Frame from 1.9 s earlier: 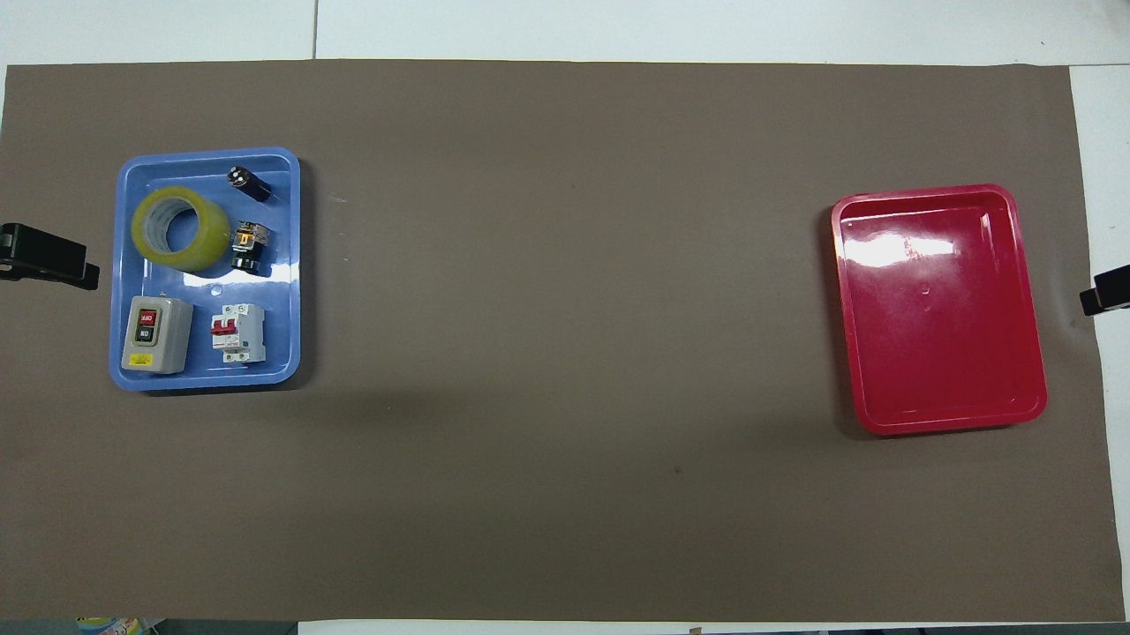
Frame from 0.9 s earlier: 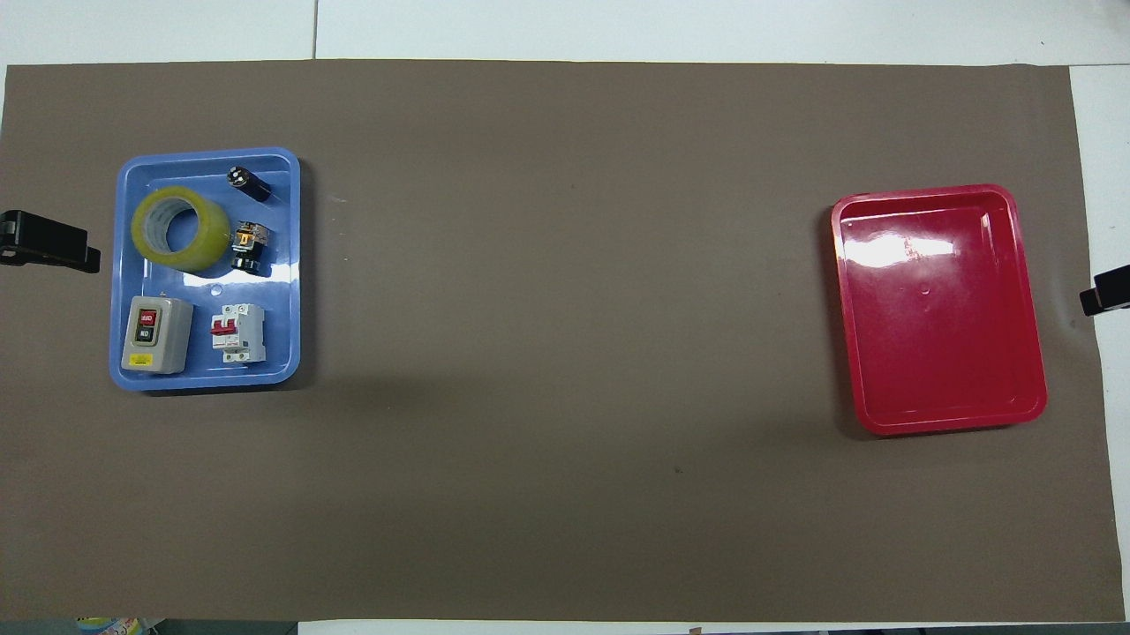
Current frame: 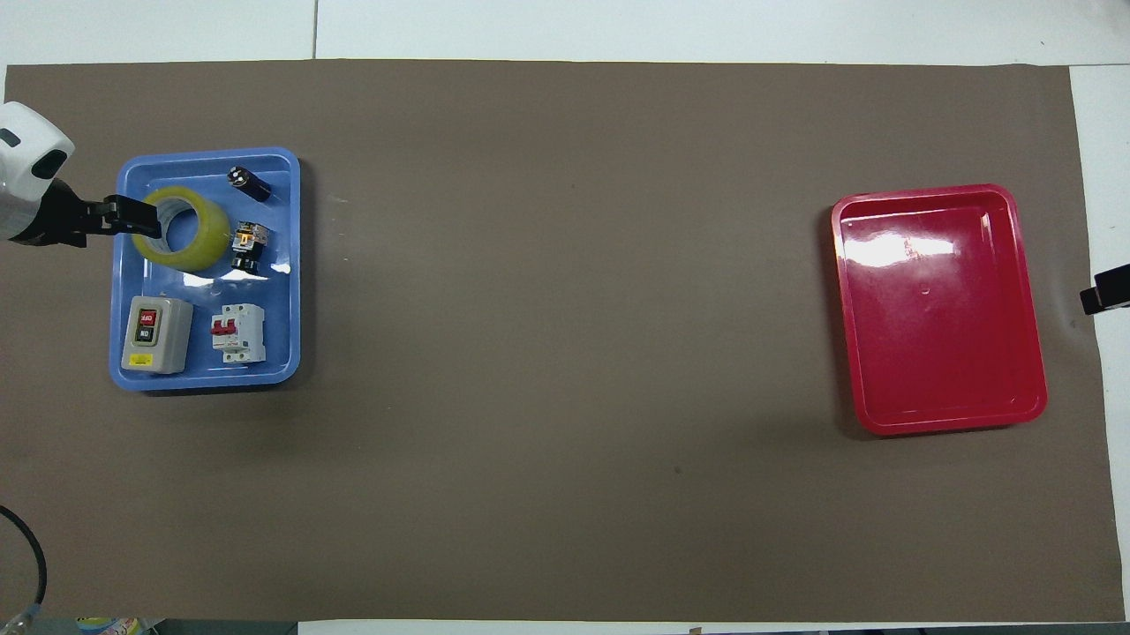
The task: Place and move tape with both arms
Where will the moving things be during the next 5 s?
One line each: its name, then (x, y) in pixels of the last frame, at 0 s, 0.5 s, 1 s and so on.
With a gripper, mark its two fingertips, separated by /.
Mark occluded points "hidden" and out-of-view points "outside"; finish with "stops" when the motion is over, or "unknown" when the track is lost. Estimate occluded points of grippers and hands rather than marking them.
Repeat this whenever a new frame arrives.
yellow tape roll: (180, 229) (180, 229) (180, 229) (182, 235) (154, 240) (264, 251) (435, 272) (541, 295) (579, 303) stops
robot's left gripper: (149, 227)/(78, 237) (164, 228)/(102, 246) (177, 232)/(119, 255) (173, 246)/(143, 257) (116, 246)/(102, 252) (226, 257)/(211, 262) (418, 279)/(404, 284) (526, 300)/(513, 305) (556, 303)/(542, 307) (522, 277)/(463, 294) (375, 265)/(298, 279)
robot's right gripper: outside/(1091, 301) outside/(1091, 301) outside/(1091, 301) outside/(1091, 301) outside/(1091, 301) outside/(1091, 301) outside/(1091, 301) outside/(1091, 301) outside/(1091, 301) outside/(1076, 303) (994, 255)/(905, 263)

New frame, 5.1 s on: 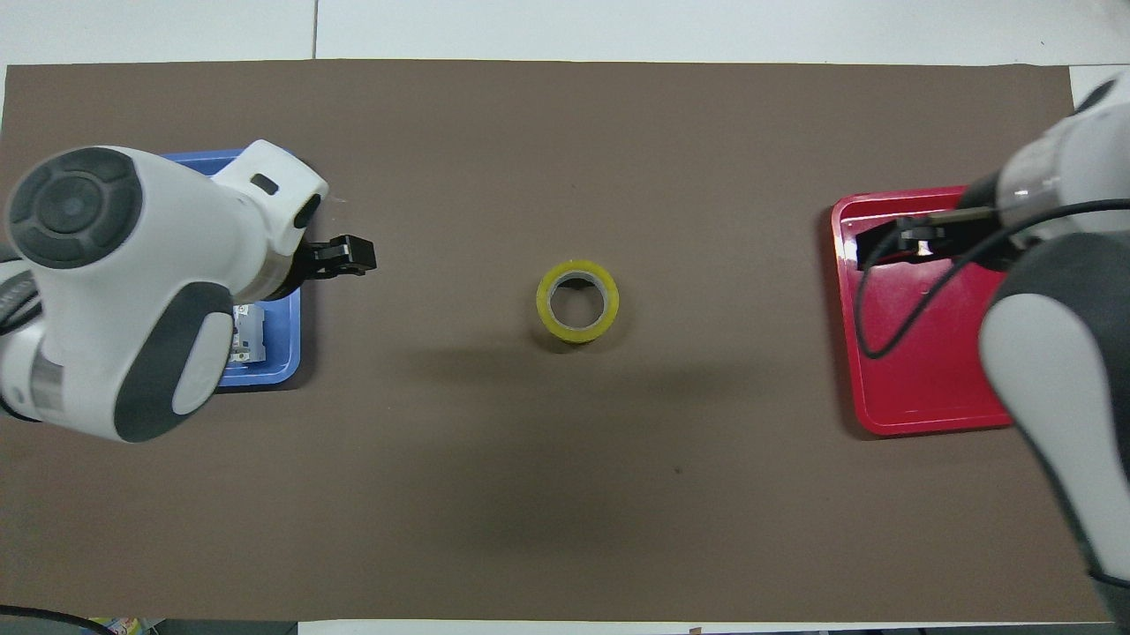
yellow tape roll: (577, 302) (577, 302) (577, 302) (577, 302) (580, 302) (675, 267) (853, 259) (939, 297) (931, 312) stops
robot's left gripper: (343, 260)/(265, 275) (160, 222)/(71, 241) (91, 263)/outside (97, 281)/(0, 288) (67, 289)/outside stops
robot's right gripper: (909, 250)/(824, 255) (651, 271)/(586, 271) (654, 288)/(593, 288) (646, 293)/(600, 293) (621, 302)/(607, 301) (689, 268)/(675, 269) (901, 247)/(887, 250) (995, 280)/(983, 285) (970, 294)/(957, 299) (1042, 256)/(983, 279) outside/(1106, 249)

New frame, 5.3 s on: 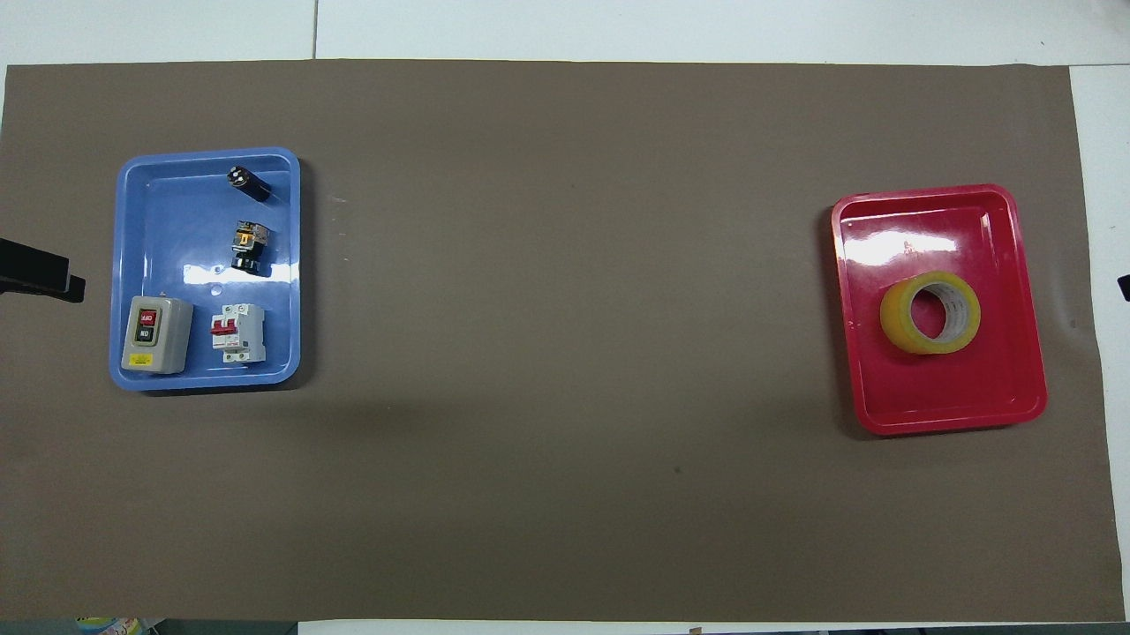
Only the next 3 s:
robot's right gripper: outside/(1128, 287) outside/(1103, 319) outside/(1097, 337) outside/(1103, 324) outside/(1109, 321) outside/(1111, 316) outside/(1098, 309)

